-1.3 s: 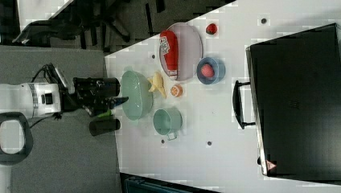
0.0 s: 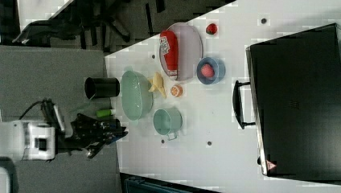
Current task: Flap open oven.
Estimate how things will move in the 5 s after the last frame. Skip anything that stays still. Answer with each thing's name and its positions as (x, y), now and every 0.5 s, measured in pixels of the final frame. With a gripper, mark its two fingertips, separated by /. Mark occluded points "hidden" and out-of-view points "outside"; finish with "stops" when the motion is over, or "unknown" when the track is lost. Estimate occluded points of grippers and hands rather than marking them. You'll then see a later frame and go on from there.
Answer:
oven door with black handle: (251, 104) (251, 104) (251, 104) (251, 104) (251, 104) (251, 104) (248, 104) (241, 103) stops
robot gripper: (128, 133)/(126, 128) (158, 121)/(155, 116) (190, 118)/(188, 114) (222, 116)/(220, 112) (254, 113)/(253, 110) (254, 111)/(253, 109) (246, 109)/(245, 106) (231, 106)/(230, 104) (230, 106)/(230, 103) (229, 106)/(228, 104) (196, 111)/(195, 108)

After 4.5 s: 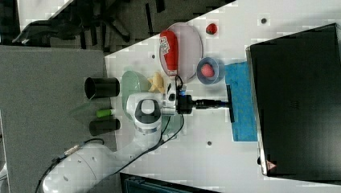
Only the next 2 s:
robot gripper: (230, 106)/(230, 103) (198, 111)/(196, 108) (165, 117)/(163, 113) (132, 122)/(130, 117) (126, 126)/(124, 121)

